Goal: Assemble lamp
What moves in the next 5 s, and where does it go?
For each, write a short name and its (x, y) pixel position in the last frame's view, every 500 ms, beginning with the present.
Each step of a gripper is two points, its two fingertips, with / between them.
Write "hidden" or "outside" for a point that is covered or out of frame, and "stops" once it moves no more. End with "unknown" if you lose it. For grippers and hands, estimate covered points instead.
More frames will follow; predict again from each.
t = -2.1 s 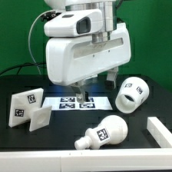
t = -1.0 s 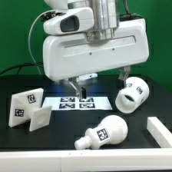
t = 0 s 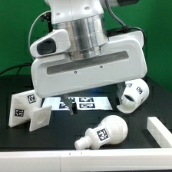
white lamp bulb: (105, 133) (105, 133) (105, 133) (104, 132) (102, 131) (104, 131) (97, 115) (96, 113) (96, 110) (101, 107) (107, 105)
gripper: (79, 113)/(115, 106) (76, 115)/(112, 111) (74, 122)/(109, 120) (82, 131)/(114, 131) (87, 139)/(119, 140) (93, 139)/(112, 139) (87, 119)/(103, 122) (86, 119)/(104, 119) (86, 112)/(99, 114) (94, 107)/(100, 112) (104, 107)/(101, 112)

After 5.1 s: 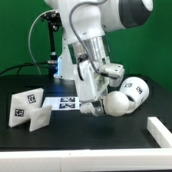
white lamp bulb: (109, 105) (101, 103) (98, 105) (98, 107) (97, 109) (96, 110) (94, 111) (95, 110) (99, 110) (102, 109) (102, 109)
white lamp shade: (132, 95) (132, 94) (130, 94) (126, 94) (126, 94) (128, 94) (129, 94) (128, 94) (127, 94) (128, 94) (126, 94)
gripper: (104, 107)/(101, 112) (102, 104)/(89, 110) (100, 103)/(87, 110) (102, 105)/(88, 111) (100, 108)/(86, 114) (101, 108)/(85, 115) (104, 106)/(82, 116) (101, 94)/(79, 104) (99, 91)/(86, 100) (81, 90)/(86, 94) (82, 91)/(99, 92)

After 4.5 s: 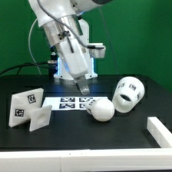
white lamp shade: (128, 94) (126, 94) (124, 94) (126, 94) (129, 94) (128, 94) (126, 94) (126, 94) (127, 94) (128, 94) (125, 94)
gripper: (81, 90)/(86, 94) (82, 91)/(99, 92) (71, 91)/(102, 86) (70, 97)/(101, 87) (50, 99)/(72, 89) (44, 102)/(66, 92) (40, 103)/(65, 95) (38, 108)/(63, 99) (40, 114)/(65, 105) (31, 112)/(58, 107) (30, 113)/(58, 108)

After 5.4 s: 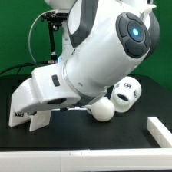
white square lamp base: (29, 110) (29, 110) (29, 110) (29, 110) (30, 109) (37, 103) (54, 93) (62, 101) (92, 113) (103, 120) (128, 127)
gripper: (33, 113)/(60, 110) (29, 115)/(55, 110) (28, 117)/(53, 111) (26, 119)/(51, 113) (28, 119)/(48, 114) (35, 113)/(54, 109) (47, 94)/(72, 92) (50, 96)/(76, 94) (94, 105)/(122, 104) (89, 107)/(116, 108) (133, 118)/(159, 117)

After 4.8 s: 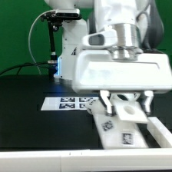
white square lamp base: (121, 125) (139, 129) (134, 133) (134, 136) (138, 137) (141, 138) stops
gripper: (114, 115)/(141, 114) (132, 119)/(159, 117) (126, 123)/(153, 121) (131, 126)/(158, 123) (134, 127)/(161, 123) (130, 128)/(165, 124) (128, 126)/(164, 121) (131, 103)/(166, 98) (127, 100)/(160, 93) (108, 97)/(137, 94) (102, 99)/(132, 96)

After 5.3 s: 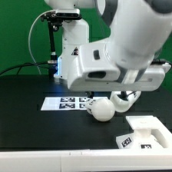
white lamp bulb: (102, 109) (102, 109) (102, 109) (102, 109) (101, 109) (103, 107) (114, 97) (117, 91) (126, 85) (132, 80) (133, 78)
gripper: (93, 97)/(122, 96) (93, 100)/(122, 99) (91, 105)/(118, 105) (90, 108)/(117, 108) (88, 111)/(114, 110) (92, 110)/(113, 109) (104, 94)/(130, 91) (105, 92)/(131, 89) (120, 74)/(150, 69) (119, 71)/(150, 67) (117, 74)/(149, 71)

